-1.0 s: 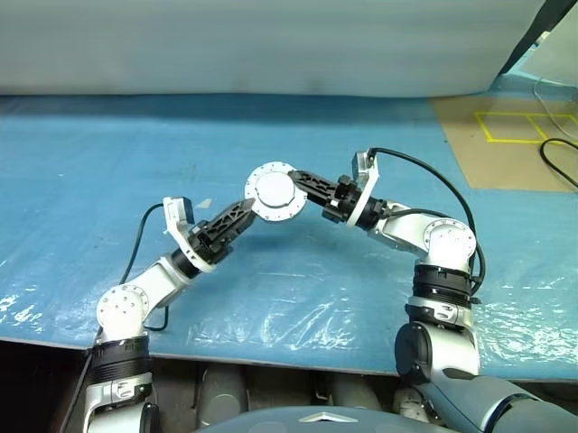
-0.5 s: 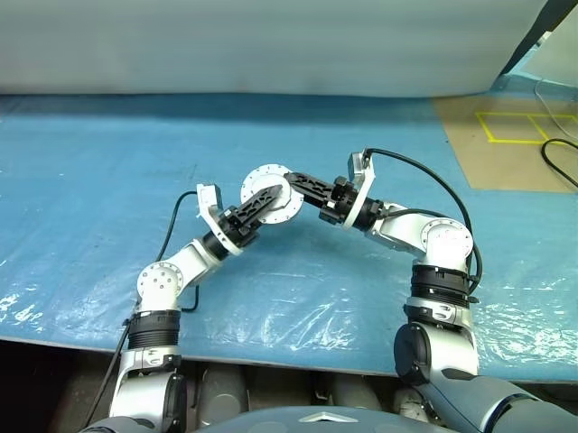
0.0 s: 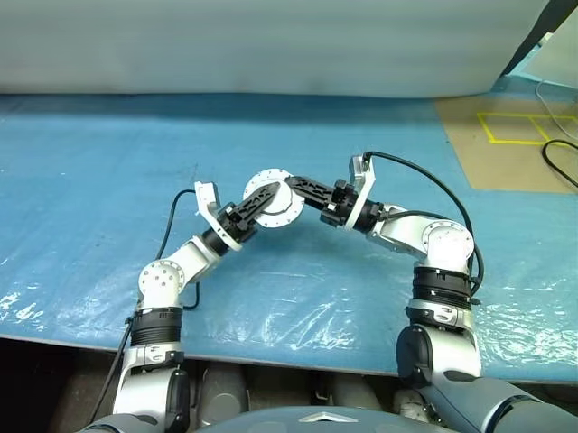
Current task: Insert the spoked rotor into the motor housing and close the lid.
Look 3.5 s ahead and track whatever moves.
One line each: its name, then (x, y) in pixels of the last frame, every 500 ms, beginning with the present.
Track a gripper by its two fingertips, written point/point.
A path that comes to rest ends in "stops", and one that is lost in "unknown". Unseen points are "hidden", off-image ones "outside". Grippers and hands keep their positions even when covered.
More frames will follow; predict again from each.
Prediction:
round white motor housing: (274, 198) (275, 199) (271, 191) (211, 171) (165, 180) (148, 193) (154, 192) (145, 196)
left gripper: (280, 182)/(269, 204) (280, 184)/(269, 204) (276, 175)/(267, 194) (212, 156)/(210, 174) (160, 167)/(160, 184) (125, 182)/(128, 198) (122, 175)/(99, 184) (241, 204)/(220, 188)
right gripper: (284, 180)/(286, 193) (285, 181)/(287, 195) (287, 178)/(290, 192) (294, 183)/(298, 192) (306, 189)/(310, 197) (311, 194)/(316, 202) (317, 191)/(325, 198) (319, 194)/(331, 189)

